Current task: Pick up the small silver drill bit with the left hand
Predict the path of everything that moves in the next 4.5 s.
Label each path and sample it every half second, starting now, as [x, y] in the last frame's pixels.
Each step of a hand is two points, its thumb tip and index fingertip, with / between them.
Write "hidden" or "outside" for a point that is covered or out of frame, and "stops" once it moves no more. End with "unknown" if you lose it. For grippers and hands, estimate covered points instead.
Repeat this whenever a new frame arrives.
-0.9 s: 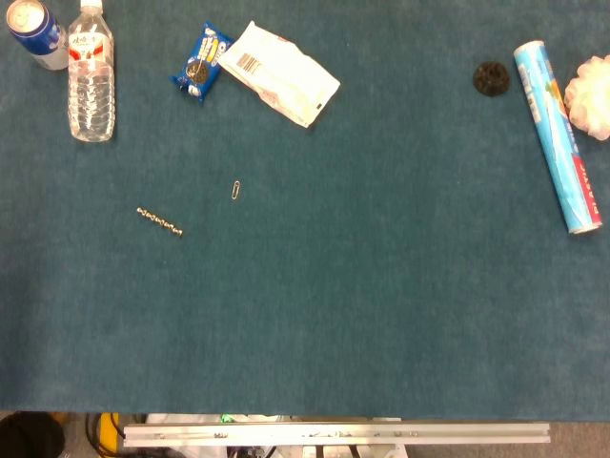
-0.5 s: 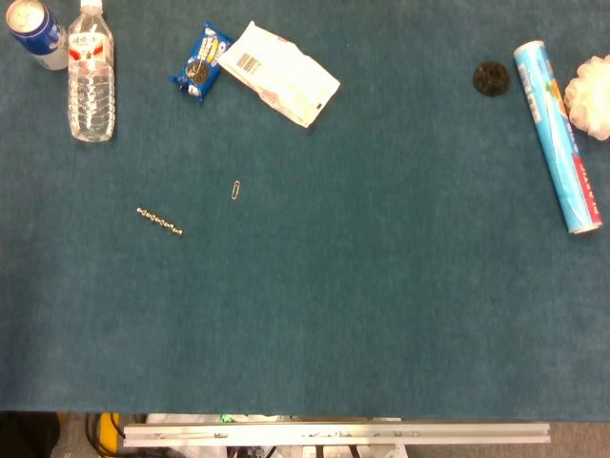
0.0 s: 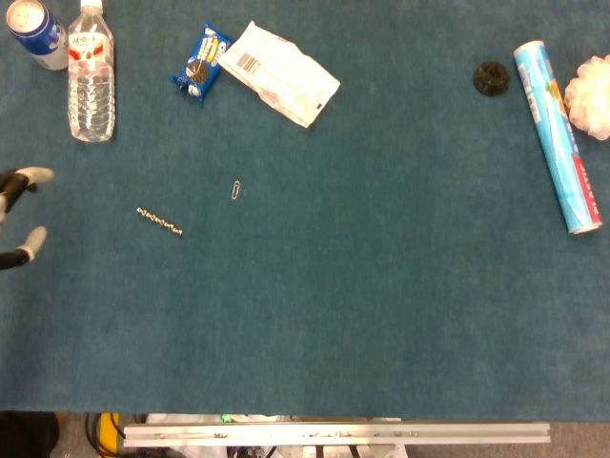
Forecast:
small silver drill bit: [159, 221] [159, 221] [159, 221] [159, 221] [159, 221] [160, 221] [159, 221] [163, 217] [168, 199] [171, 187]
left robot hand: [42, 229]/[51, 175] [88, 223]/[101, 193] [120, 221]/[127, 203] [135, 220]/[139, 204] [141, 220]/[144, 206] [141, 220]/[143, 209] [142, 220]/[141, 210] [144, 219]/[141, 211] [157, 206]/[153, 198] [167, 197]/[162, 189]

